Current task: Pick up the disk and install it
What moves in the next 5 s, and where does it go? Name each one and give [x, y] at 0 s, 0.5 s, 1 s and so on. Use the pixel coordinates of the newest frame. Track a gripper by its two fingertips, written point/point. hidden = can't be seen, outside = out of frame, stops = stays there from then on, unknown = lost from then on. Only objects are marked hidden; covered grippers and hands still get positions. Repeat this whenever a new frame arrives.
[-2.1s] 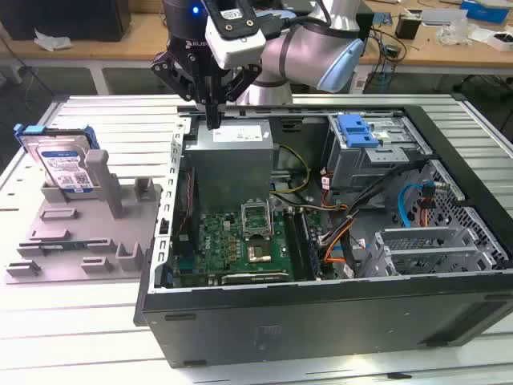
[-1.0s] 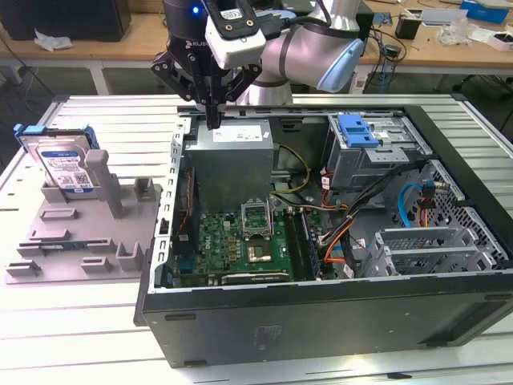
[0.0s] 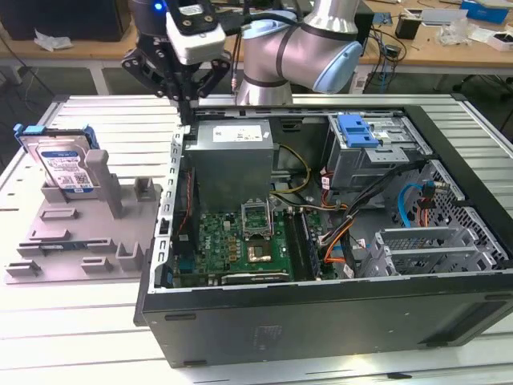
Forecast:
gripper: [187, 119]/[186, 119] [167, 114]/[167, 114] [153, 111]/[153, 111] [137, 109]/[136, 109] [122, 107]/[121, 107] [108, 106]/[107, 106] [93, 105]/[93, 105] [81, 104]/[80, 104] [66, 104]/[66, 104] [60, 103]/[60, 103] [60, 103]/[60, 103]

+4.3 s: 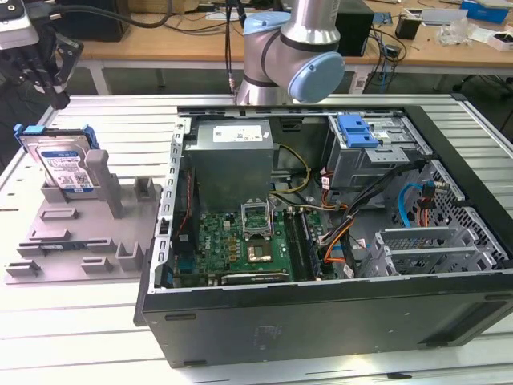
gripper: [60, 103]/[60, 103] [60, 103]/[60, 103] [60, 103]/[60, 103] [60, 103]/[60, 103] [59, 103]/[59, 103] [59, 103]/[58, 103] [58, 102]/[58, 102] [57, 102]/[57, 102] [56, 102]/[54, 103] [64, 100]/[41, 105] [64, 100]/[37, 108]

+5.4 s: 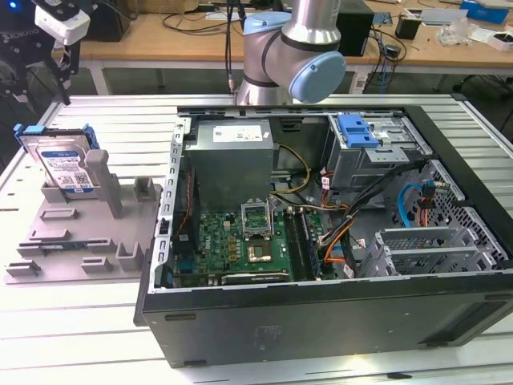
gripper: [63, 100]/[36, 109] [60, 100]/[35, 110] [58, 100]/[35, 112] [56, 100]/[35, 113] [54, 101]/[35, 114] [52, 101]/[35, 115] [50, 102]/[36, 116] [48, 103]/[37, 117] stops

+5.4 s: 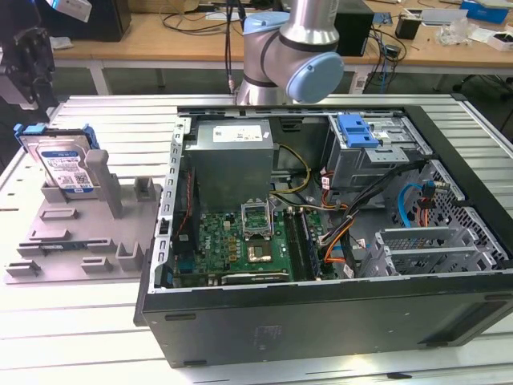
gripper: [48, 104]/[39, 118] [50, 102]/[41, 116] [46, 102]/[36, 116] [41, 103]/[31, 117] [37, 105]/[27, 119] [37, 106]/[27, 120] [37, 108]/[28, 122] [38, 110]/[28, 124] [38, 112]/[29, 126] [39, 115]/[29, 129] [39, 117]/[30, 131]

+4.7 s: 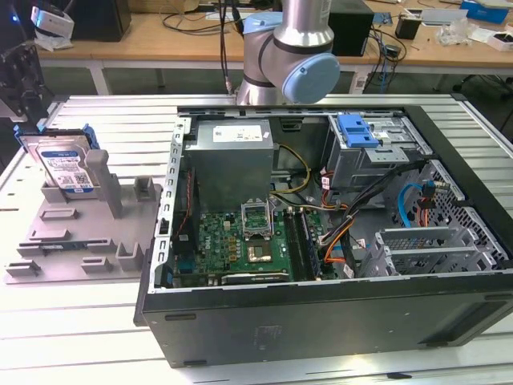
gripper: [39, 115]/[30, 129] [40, 118]/[31, 132] [41, 120]/[32, 134] [42, 123]/[33, 137] [42, 125]/[33, 139] [43, 126]/[34, 140] [43, 128]/[34, 142] [43, 129]/[34, 144] [43, 131]/[34, 145] stops

